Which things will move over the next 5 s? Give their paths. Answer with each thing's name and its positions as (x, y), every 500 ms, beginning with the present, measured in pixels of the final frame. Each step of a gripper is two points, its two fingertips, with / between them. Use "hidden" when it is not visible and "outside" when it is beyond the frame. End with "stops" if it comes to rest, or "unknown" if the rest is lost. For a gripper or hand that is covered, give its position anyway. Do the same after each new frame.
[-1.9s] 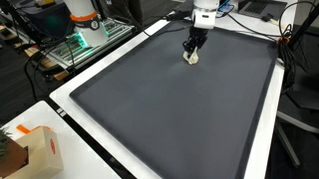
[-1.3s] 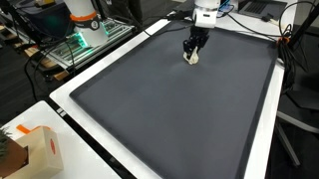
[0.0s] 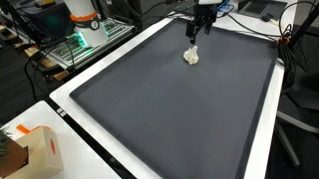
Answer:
gripper: (193, 44)/(206, 35) (191, 36)/(207, 21) (184, 41)/(202, 26) (172, 46)/(191, 35) (165, 50)/(183, 43) (167, 55)/(185, 51) (172, 59)/(191, 59) (176, 63)/(195, 64) (179, 63)/(198, 64) (183, 62)/(201, 62) (188, 58)/(202, 58)

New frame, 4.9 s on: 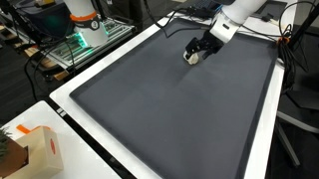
gripper: (187, 59)/(202, 59) (193, 54)/(204, 55) (198, 51)/(204, 53) (198, 49)/(202, 53) (198, 48)/(201, 52) (198, 46)/(201, 51) (195, 41)/(198, 47) (193, 36)/(196, 41) (193, 35)/(195, 39) (195, 34)/(198, 37) (197, 32)/(201, 32)

